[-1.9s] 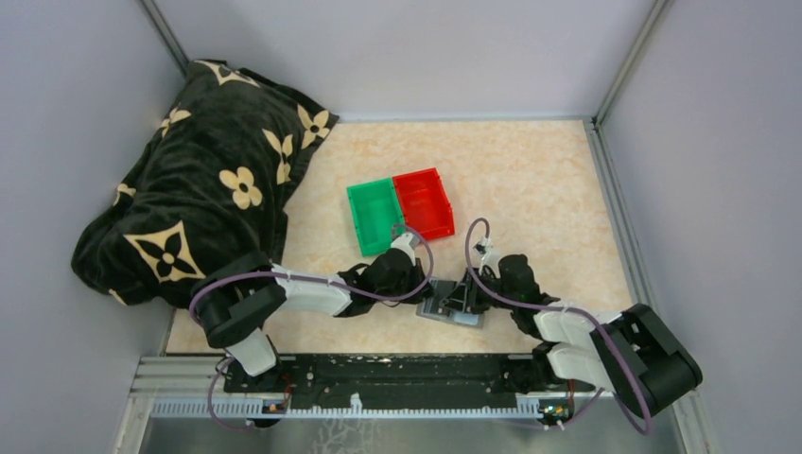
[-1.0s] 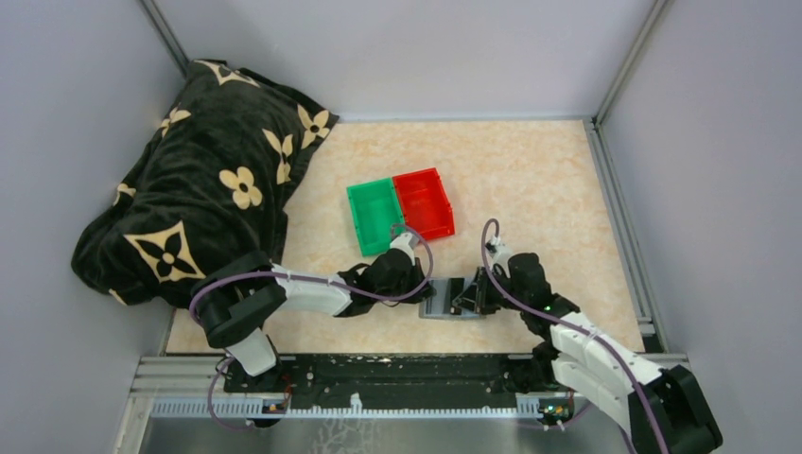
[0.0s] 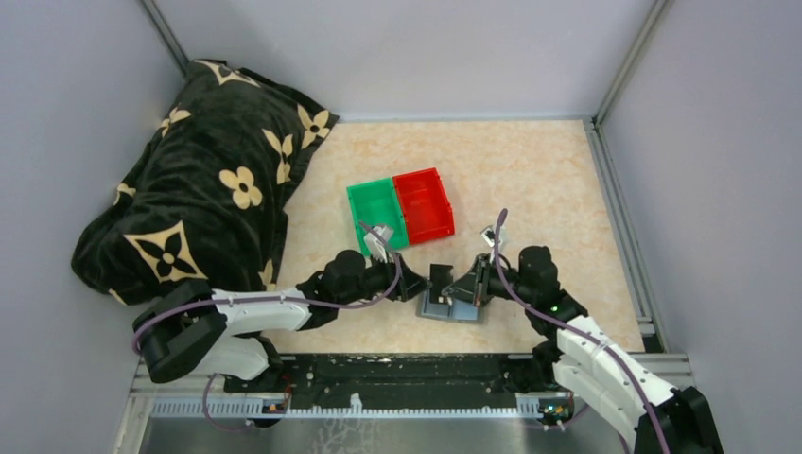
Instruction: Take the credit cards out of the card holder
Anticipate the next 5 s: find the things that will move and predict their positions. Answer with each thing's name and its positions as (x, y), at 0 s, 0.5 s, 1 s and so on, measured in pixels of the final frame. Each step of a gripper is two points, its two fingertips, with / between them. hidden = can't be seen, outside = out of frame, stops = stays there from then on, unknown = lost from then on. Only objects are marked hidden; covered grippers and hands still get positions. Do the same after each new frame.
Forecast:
green bin: (377, 217) (377, 217) (377, 217) (377, 217) (377, 217) (377, 217) (377, 217) (377, 217) (376, 217) (355, 203) (353, 202)
red bin: (424, 206) (424, 206) (424, 206) (424, 206) (424, 206) (424, 206) (424, 206) (424, 206) (421, 205) (402, 204) (402, 206)
black credit card: (440, 283) (438, 291) (439, 295) (440, 297) (441, 288) (425, 237) (393, 189) (371, 193) (372, 204) (358, 199) (358, 196)
robot's left gripper: (421, 279)/(431, 283) (432, 277)/(432, 277) (437, 286)/(437, 286) (435, 286)/(437, 291) (433, 291)/(433, 291) (432, 264)/(432, 264) (383, 194)/(383, 194) (361, 195)/(361, 195) (364, 207)/(364, 207) (359, 188)/(370, 210) (368, 156)/(385, 182)
robot's right gripper: (442, 289)/(442, 289) (439, 297)/(439, 297) (438, 295)/(439, 294) (439, 289)/(439, 289) (438, 280)/(438, 280) (441, 274)/(444, 269) (445, 274)/(451, 271) (441, 280)/(446, 278) stops

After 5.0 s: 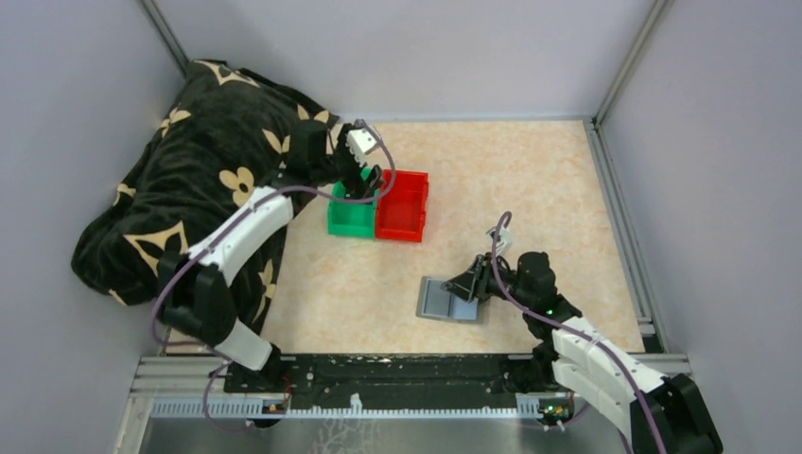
robot's left gripper: (368, 156)/(385, 182) (382, 213)/(410, 236) (413, 248)/(413, 248) (431, 274)/(449, 282) (422, 290)/(444, 298) (423, 294)/(444, 302) (425, 300)/(446, 308) (424, 299)/(446, 307) (428, 296)/(450, 305) (428, 299)/(449, 308) (435, 301)/(455, 310)
robot's right gripper: (442, 283)/(447, 282) (452, 276)/(453, 276) (449, 283)/(449, 283) (466, 286)/(466, 286) (466, 302)/(466, 302) stops

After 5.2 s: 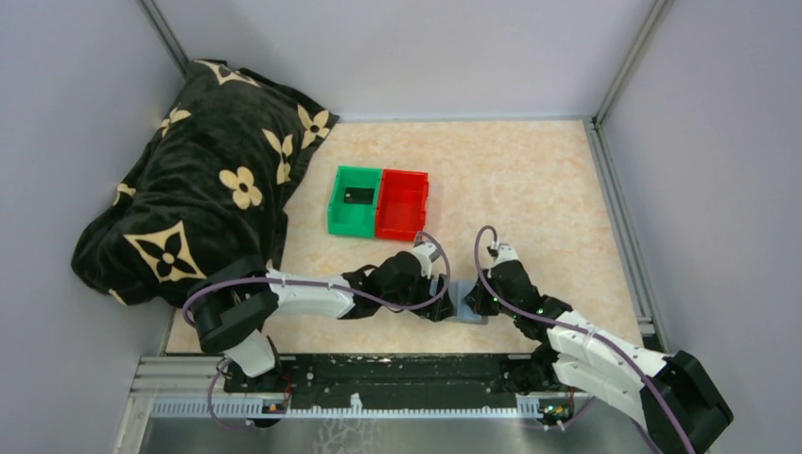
robot's left gripper: (435, 302)/(455, 312) (443, 297)/(463, 307) (453, 295)/(471, 305) (462, 300)/(480, 311) (460, 297)/(479, 308) (453, 300)/(475, 308) (459, 302)/(477, 308) (460, 302)/(477, 307) (459, 300)/(475, 306) (458, 301)/(471, 303) (456, 295)/(464, 294)
robot's right gripper: (465, 300)/(465, 300) (466, 299)/(466, 299) (468, 298)/(468, 298) (478, 286)/(478, 286) (475, 293)/(475, 293) (473, 298)/(473, 298) (474, 298)/(474, 298) (485, 298)/(485, 298) (485, 300)/(485, 300) (482, 298)/(482, 298) (478, 298)/(478, 298)

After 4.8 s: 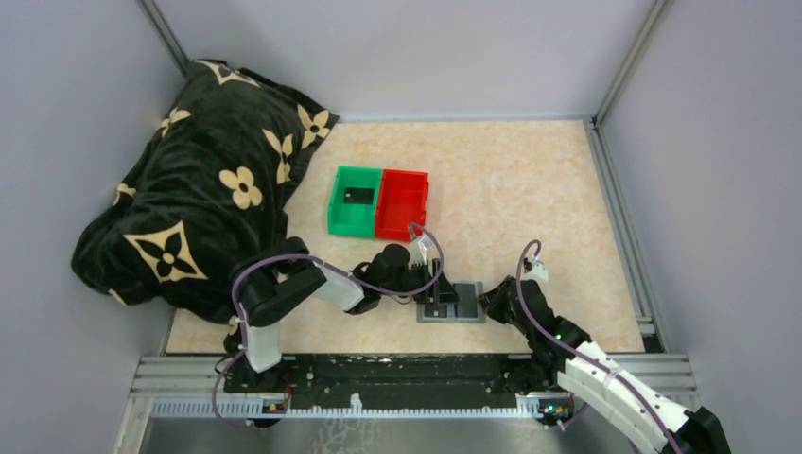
dark grey credit card: (466, 301) (465, 299) (465, 299) (465, 299) (463, 299) (456, 299) (440, 294) (435, 280) stops
robot's left gripper: (454, 299)/(463, 299) (456, 297)/(464, 296) (460, 294)/(466, 293) (460, 297)/(467, 296) (465, 298)/(468, 298) (451, 298)/(455, 297) (444, 296)/(444, 296) (433, 280)/(433, 280) stops
robot's right gripper: (478, 298)/(478, 298) (478, 298)/(478, 298) (477, 298)/(477, 298) (477, 298)/(477, 298) (477, 298)/(477, 298) (475, 299)/(475, 299) (475, 299)/(475, 299) (461, 296)/(461, 296) (447, 285)/(451, 284) (444, 286)/(448, 284) (441, 283)/(441, 283)

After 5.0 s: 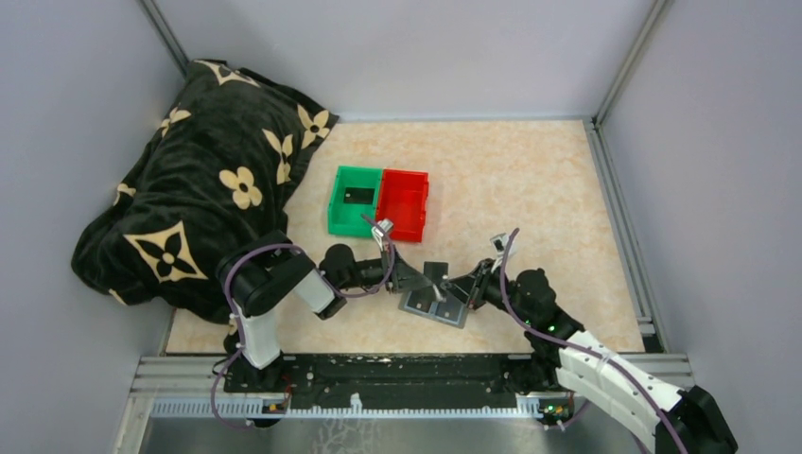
dark grey credit card: (435, 281) (427, 239) (404, 186) (398, 202) (403, 202) stops
robot's left gripper: (433, 283)/(433, 283) (401, 269)/(401, 266) (375, 246)/(380, 249) (367, 257)/(374, 258) (368, 261)/(376, 262) (372, 264)/(381, 265) (406, 271)/(406, 271) (404, 275)/(409, 276) (406, 272)/(412, 272) (410, 277)/(411, 277) (422, 291)/(422, 291)
robot's right gripper: (441, 283)/(441, 283) (433, 240)/(433, 240) (405, 187)/(405, 187) (397, 201)/(397, 201) (392, 196)/(397, 196) (411, 181)/(415, 181) (452, 271)/(455, 271) (439, 326)/(440, 325) (458, 317)/(458, 317) (459, 307)/(459, 307) (451, 293)/(452, 293)

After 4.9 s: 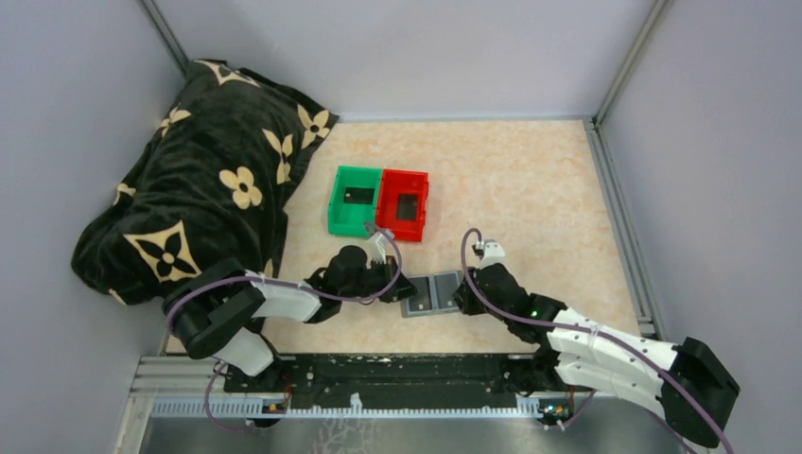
robot's left gripper: (421, 291)/(421, 291) (417, 295)/(417, 295) (411, 298)/(411, 298) (407, 299)/(407, 299) (410, 300)/(410, 300) (411, 300)/(411, 300) (411, 301)/(411, 301) (413, 301)/(413, 301) (414, 303)/(414, 303) stops
robot's right gripper: (453, 294)/(453, 294) (437, 294)/(438, 293) (432, 290)/(434, 290) (431, 289)/(432, 289) (427, 290)/(434, 289) (427, 294)/(433, 293) (426, 295)/(431, 294) (426, 292)/(431, 292) (422, 287)/(426, 287) (422, 291)/(426, 290) (426, 294)/(426, 294)

